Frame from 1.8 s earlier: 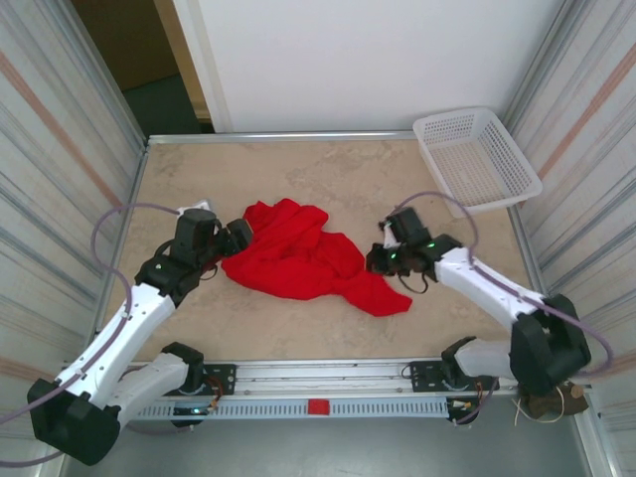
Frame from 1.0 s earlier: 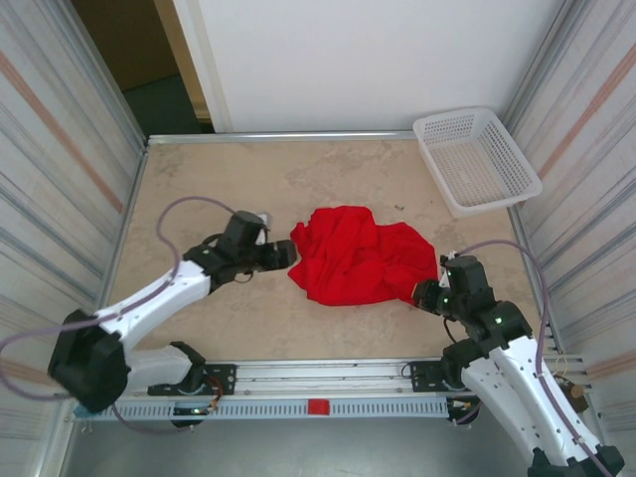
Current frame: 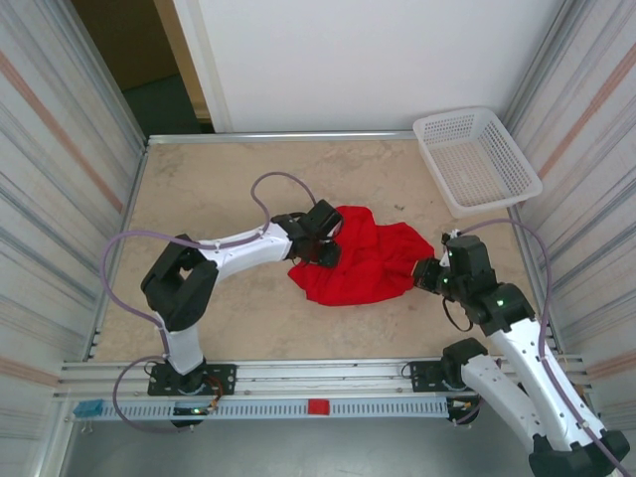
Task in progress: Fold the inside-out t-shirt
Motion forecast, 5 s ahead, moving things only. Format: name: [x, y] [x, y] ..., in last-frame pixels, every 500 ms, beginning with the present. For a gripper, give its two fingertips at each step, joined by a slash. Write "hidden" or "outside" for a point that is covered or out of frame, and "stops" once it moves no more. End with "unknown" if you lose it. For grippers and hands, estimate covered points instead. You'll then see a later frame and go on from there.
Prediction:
red t-shirt: [358, 257] [356, 229] [344, 228] [333, 228] [326, 228] [333, 231] [341, 235] [346, 236] [346, 236] [351, 219] [363, 174]
robot's left gripper: [324, 256]/[334, 259] [296, 188]/[296, 188] [211, 69]/[211, 69] [211, 52]/[212, 52] [247, 169]/[265, 161] [338, 260]/[357, 271] [388, 289]/[408, 303] [391, 311]/[410, 326] [395, 310]/[410, 322] [376, 295]/[376, 295] [233, 109]/[233, 109]
robot's right gripper: [417, 268]/[417, 268] [445, 181]/[445, 181] [470, 90]/[470, 90] [462, 94]/[462, 94] [417, 133]/[417, 133] [432, 142]/[432, 142] [438, 148]/[438, 148] [441, 147]/[441, 147] [444, 147]/[444, 147] [449, 142]/[449, 142] [488, 95]/[488, 95]

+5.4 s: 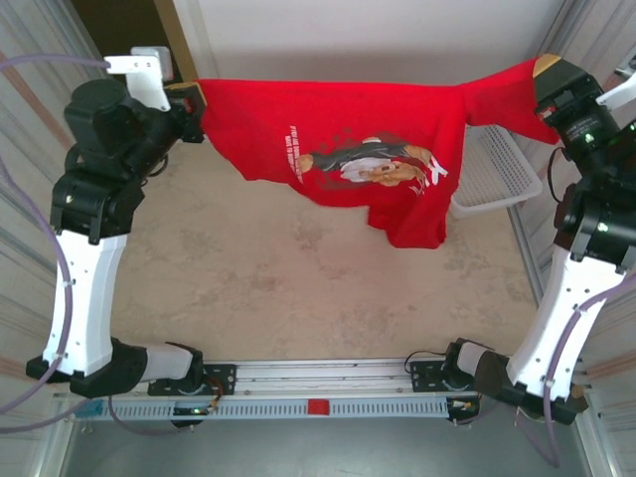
red t-shirt: [372, 141] [341, 165] [330, 129] [321, 147] [311, 243] [303, 251] [300, 249] [300, 249] [300, 249] [303, 247] [316, 244]
robot's left gripper: [196, 86]/[196, 86] [208, 63]/[208, 63] [186, 32]/[186, 32] [209, 197]/[209, 197] [204, 263]/[204, 263] [201, 271]/[201, 271] [194, 272]/[194, 272] [187, 275]/[196, 269] [188, 272]/[204, 258] [210, 297]/[225, 284] [224, 267]/[241, 257]
robot's right gripper: [549, 59]/[549, 59] [474, 43]/[474, 43] [475, 6]/[475, 6] [422, 183]/[422, 183] [402, 285]/[402, 285] [399, 274]/[399, 274] [379, 253]/[379, 253] [356, 238]/[373, 241] [382, 269]/[406, 278] [389, 291]/[389, 291] [431, 284]/[431, 284]

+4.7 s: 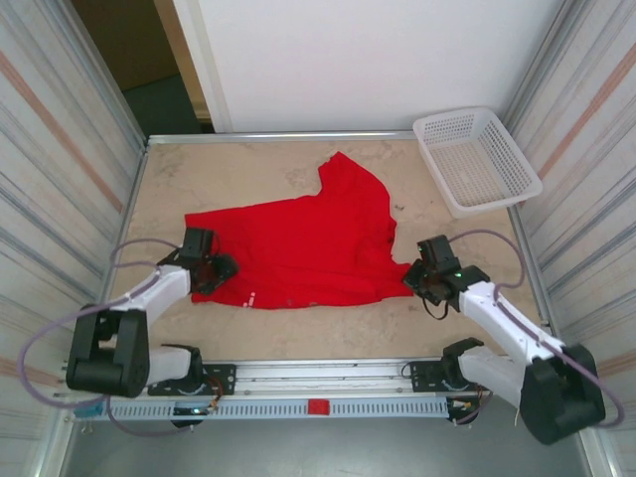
red t-shirt: [306, 244] [325, 244] [327, 246] [327, 246] [327, 246] [327, 244] [331, 220] [334, 196] [319, 182] [330, 92] [333, 149]
robot's left gripper: [218, 281]/[233, 269] [219, 266]/[236, 257] [211, 236]/[231, 229] [227, 249]/[244, 245] [240, 245]/[240, 245] [235, 234]/[235, 234] [201, 187]/[201, 187] [154, 117]/[154, 117] [159, 79]/[159, 79] [170, 32]/[170, 32] [190, 153]/[190, 153]
robot's right gripper: [411, 281]/[411, 281] [439, 290]/[439, 290] [410, 257]/[430, 268] [398, 256]/[418, 264] [397, 258]/[416, 265] [411, 252]/[411, 252] [441, 191]/[441, 191] [484, 130]/[484, 130] [463, 72]/[463, 72] [473, 6]/[473, 6] [432, 143]/[432, 143]

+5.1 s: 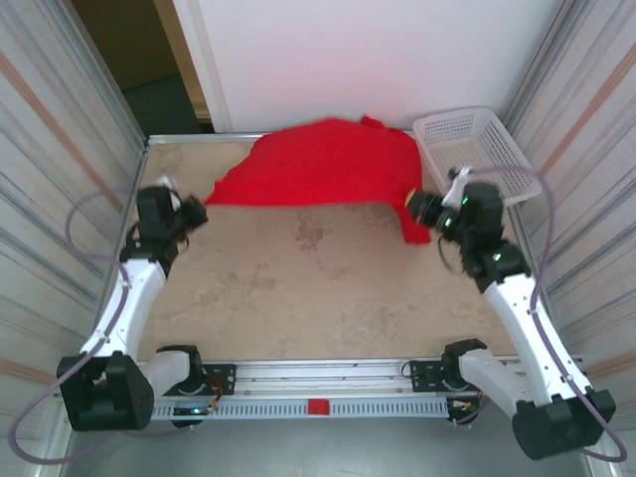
red t-shirt: [333, 170] [318, 241] [320, 245] [320, 245] [318, 237] [316, 222] stops
robot's left gripper: [199, 204]/[199, 204] [186, 245]/[186, 245] [179, 270]/[191, 260] [184, 225]/[199, 210] [212, 204]/[224, 192] [213, 174]/[225, 162] [206, 170]/[221, 159] [199, 234]/[216, 222] [193, 231]/[211, 222] [195, 233]/[214, 226] [206, 231]/[206, 231]
robot's right gripper: [410, 195]/[410, 195] [390, 277]/[390, 277] [374, 282]/[397, 285] [380, 186]/[397, 196] [364, 188]/[378, 199] [366, 161]/[377, 172] [368, 162]/[382, 173] [373, 227]/[393, 236] [373, 245]/[395, 252] [377, 241]/[399, 248] [378, 241]/[400, 248]

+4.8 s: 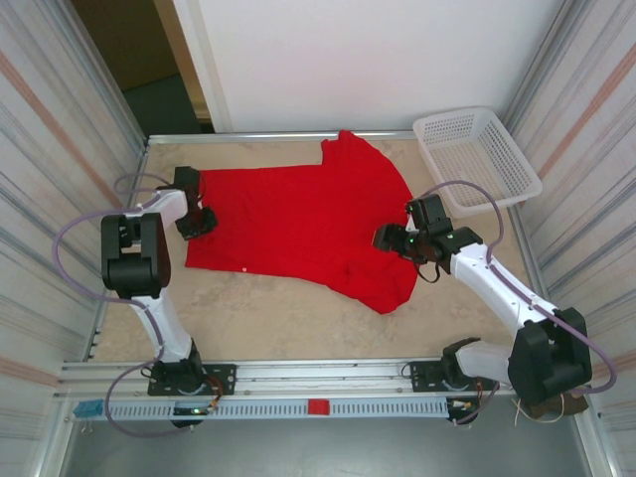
robot's left gripper: [205, 232]/[207, 231] [197, 229]/[197, 229] [197, 265]/[197, 264] [197, 265]/[197, 265] [185, 241]/[185, 241] [178, 238]/[179, 238] [181, 232]/[181, 232] [187, 213]/[187, 213] [179, 204]/[194, 196] [204, 271]/[216, 259] [206, 269]/[213, 261]
robot's right gripper: [378, 241]/[400, 248] [376, 247]/[399, 253] [384, 278]/[397, 281] [390, 276]/[390, 276] [409, 239]/[409, 239] [418, 221]/[418, 221] [411, 221]/[411, 221] [400, 186]/[400, 186] [400, 199]/[418, 207] [404, 250]/[421, 258] [406, 256]/[408, 257]

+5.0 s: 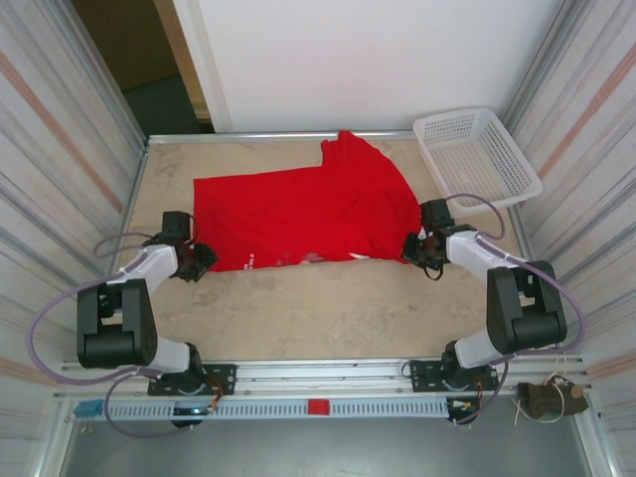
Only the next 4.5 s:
red t-shirt: [313, 212] [314, 218] [315, 233] [315, 241] [316, 242] [317, 242] stops
robot's left gripper: [205, 269]/[213, 261] [195, 256]/[195, 256] [188, 280]/[189, 279] [177, 259]/[188, 245] [207, 269]/[218, 256] [195, 235]/[208, 224] [209, 238]/[222, 232] [220, 239]/[220, 239] [202, 241]/[202, 241] [196, 279]/[208, 266]
robot's right gripper: [406, 256]/[408, 257] [426, 258]/[426, 258] [434, 279]/[438, 282] [422, 250]/[430, 255] [395, 271]/[399, 273] [401, 274]/[405, 276] [404, 273]/[408, 276] [404, 273]/[408, 276] [408, 273]/[412, 276] [410, 273]/[413, 275]

